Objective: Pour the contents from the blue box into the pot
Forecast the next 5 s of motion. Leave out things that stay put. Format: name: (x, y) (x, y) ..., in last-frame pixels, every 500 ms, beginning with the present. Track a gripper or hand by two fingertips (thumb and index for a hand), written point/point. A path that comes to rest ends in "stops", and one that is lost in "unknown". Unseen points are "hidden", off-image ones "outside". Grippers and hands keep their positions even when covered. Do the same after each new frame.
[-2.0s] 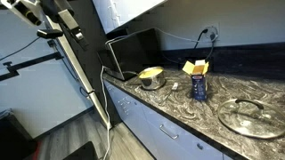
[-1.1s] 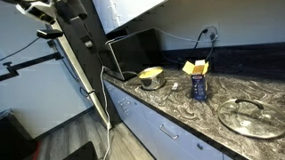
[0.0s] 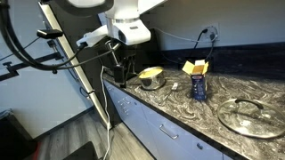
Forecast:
gripper: (124, 87)/(131, 72) (130, 87)/(140, 72) (144, 83)/(158, 69) (156, 81)/(174, 72) (160, 82)/(178, 74) (168, 95)/(191, 93) (176, 88)/(197, 92) (181, 84)/(202, 87) (186, 87)/(206, 89) (190, 89)/(212, 89) (189, 91)/(209, 89)

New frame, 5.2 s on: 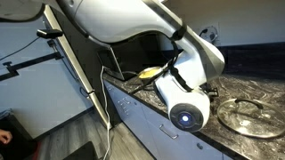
human hand: (5, 142)/(8, 143) (4, 143)/(7, 144) (4, 144)/(7, 144) (4, 144)/(6, 145) (3, 144)/(5, 145) (2, 145)/(4, 146) (2, 146)/(4, 148) stops
gripper: (190, 92)/(208, 90) (194, 92)/(203, 90) (186, 92)/(193, 90) (169, 86)/(177, 83) (154, 77)/(161, 74) (154, 72)/(160, 68) (154, 72)/(160, 68) (158, 70)/(163, 65) (154, 65)/(160, 62) stops

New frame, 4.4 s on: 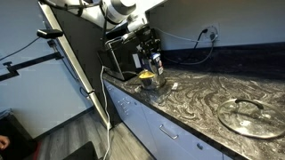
blue pasta box: (151, 62) (152, 62) (153, 62) (153, 61) (152, 61) (151, 60) (150, 59) (152, 59) (155, 59) (161, 56) (167, 54)
gripper: (154, 65)/(159, 61) (155, 65)/(160, 61) (155, 61)/(160, 58) (155, 60)/(159, 56) (154, 57)/(158, 54) (151, 55)/(155, 52) (151, 53)/(154, 50) (152, 52)/(156, 49) (156, 54)/(161, 52) (158, 51)/(163, 48) (163, 49)/(169, 45)

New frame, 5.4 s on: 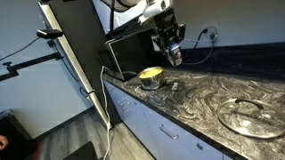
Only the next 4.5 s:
blue pasta box: (171, 52) (179, 61) (181, 66) (182, 78) (184, 81) stops
gripper: (171, 55)/(178, 52) (179, 74)/(187, 71) (180, 75)/(188, 72) (181, 89)/(189, 87) (182, 91)/(191, 90) (178, 93)/(196, 89) (175, 99)/(193, 93) (170, 117)/(189, 108) (179, 136)/(199, 119) (187, 127)/(206, 108)

